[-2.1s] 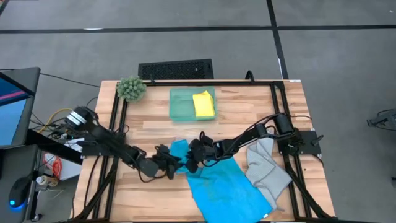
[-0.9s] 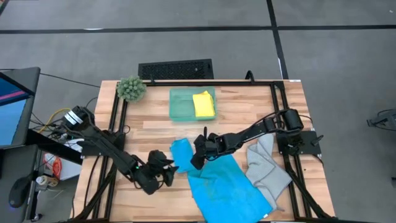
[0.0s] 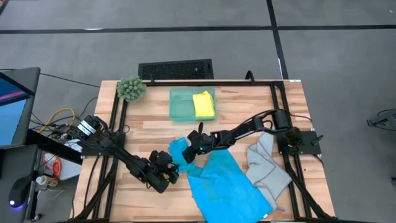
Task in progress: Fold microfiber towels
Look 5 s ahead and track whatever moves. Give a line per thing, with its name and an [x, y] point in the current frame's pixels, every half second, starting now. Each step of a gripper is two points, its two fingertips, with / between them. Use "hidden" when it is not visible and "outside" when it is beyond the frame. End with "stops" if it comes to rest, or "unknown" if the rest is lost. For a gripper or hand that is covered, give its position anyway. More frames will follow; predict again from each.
small folded blue towel: [182, 155] [182, 152] [177, 132] [171, 106] [173, 99] [176, 100] [181, 99] [181, 99] [180, 102] [185, 103] [186, 104]
robot's left gripper: [172, 160]/[178, 164] [169, 161]/[174, 166] [166, 159]/[171, 165] [164, 159]/[169, 164] [164, 158]/[169, 163] [164, 158]/[169, 163] [163, 159]/[168, 164] stops
robot's right gripper: [184, 155]/[189, 151] [187, 151]/[187, 150] [180, 130]/[181, 129] [172, 101]/[173, 100] [176, 99]/[176, 99] [177, 97]/[177, 97] [188, 96]/[188, 96] [178, 94]/[179, 94] [181, 97]/[182, 96] [189, 99]/[195, 98] [197, 100]/[202, 96]

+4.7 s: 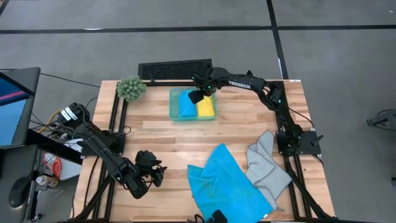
stained blue towel: [226, 190] [226, 190] [226, 190] [226, 190] [226, 190] [226, 190] [226, 190] [226, 190] [226, 189] [224, 187] [216, 168]
robot's left gripper: [162, 162]/[167, 167] [162, 161]/[167, 166] [162, 161]/[167, 166] [168, 155]/[173, 161] [186, 157]/[190, 163] [188, 162]/[192, 168] [187, 164]/[191, 170] [186, 164]/[186, 164] [186, 164]/[186, 164] [185, 165]/[185, 165] [179, 149]/[179, 149]
robot's right gripper: [198, 98]/[205, 95] [197, 103]/[201, 100] [190, 106]/[194, 103] [221, 108]/[224, 104] [242, 137]/[246, 131] [226, 141]/[231, 134] [220, 146]/[224, 139] [222, 138]/[224, 135] [222, 146]/[225, 138] [223, 144]/[223, 144] [221, 129]/[221, 129]

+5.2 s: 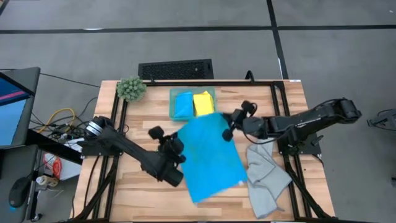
stained blue towel: [210, 157] [190, 114] [192, 127] [200, 150] [185, 114] [187, 121] [191, 148] stops
robot's left gripper: [176, 132]/[176, 132] [160, 98]/[160, 98] [163, 128]/[163, 128] [164, 129]/[164, 129] [148, 82]/[148, 82] [161, 122]/[161, 122] [161, 165]/[161, 165] [162, 172]/[162, 172] [167, 151]/[167, 151] [163, 146]/[163, 146] [162, 146]/[162, 147]
robot's right gripper: [220, 116]/[221, 116] [220, 97]/[221, 97] [219, 121]/[219, 121] [223, 126]/[224, 125] [220, 88]/[220, 88] [216, 126]/[216, 125] [219, 168]/[219, 167] [218, 167]/[219, 167] [217, 144]/[217, 143] [218, 138]/[218, 137] [217, 135]/[218, 133]

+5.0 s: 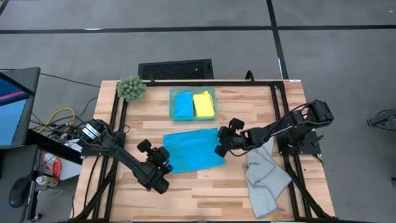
robot's left gripper: [162, 146]/[162, 147] [162, 143]/[167, 148] [173, 173]/[175, 178] [172, 174]/[174, 179] [172, 173]/[174, 178] [172, 176]/[173, 177] [167, 171]/[168, 172] [169, 166]/[171, 171] [171, 170]/[171, 170] [171, 169]/[171, 169] [169, 152]/[169, 152]
robot's right gripper: [217, 135]/[218, 133] [215, 136]/[218, 129] [217, 161]/[218, 153] [221, 164]/[221, 156] [220, 166]/[220, 158] [220, 165]/[221, 160] [221, 164]/[221, 162] [221, 164]/[221, 162] [221, 164]/[221, 162] [218, 165]/[218, 164] [228, 144]/[228, 143]

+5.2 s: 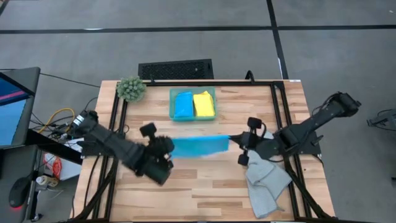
stained blue towel: [198, 146] [197, 121] [199, 149] [198, 153] stops
robot's left gripper: [169, 139]/[169, 139] [170, 114]/[170, 114] [169, 154]/[169, 154] [170, 150]/[170, 150] [172, 148]/[172, 148] [170, 146]/[173, 150] [174, 145]/[179, 153] [188, 150]/[192, 158] [190, 153]/[194, 161] stops
robot's right gripper: [228, 138]/[228, 138] [222, 123]/[223, 123] [228, 152]/[228, 151] [225, 153]/[225, 152] [225, 145]/[225, 144] [224, 145]/[226, 141] [223, 144]/[227, 137] [224, 152]/[228, 146] [223, 153]/[228, 149] [221, 151]/[225, 148] [221, 150]/[222, 149]

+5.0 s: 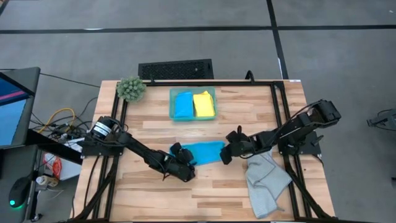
stained blue towel: [197, 153] [191, 153] [187, 154] [187, 155] [187, 158] [189, 160] stops
robot's left gripper: [192, 155]/[196, 162] [197, 156]/[200, 164] [171, 159]/[176, 166] [175, 159]/[179, 166] [180, 159]/[184, 166] [181, 160]/[185, 168] [181, 160]/[186, 168] [181, 164]/[185, 172] [185, 172]/[188, 181] [188, 157]/[193, 165] [185, 167]/[189, 175]
robot's right gripper: [221, 150]/[222, 149] [209, 151]/[209, 151] [206, 149]/[207, 149] [204, 148]/[204, 148] [188, 156]/[188, 155] [184, 159]/[185, 158] [183, 161]/[185, 157] [185, 160]/[188, 153] [196, 157]/[199, 150] [200, 155]/[203, 149] [200, 159]/[203, 154]

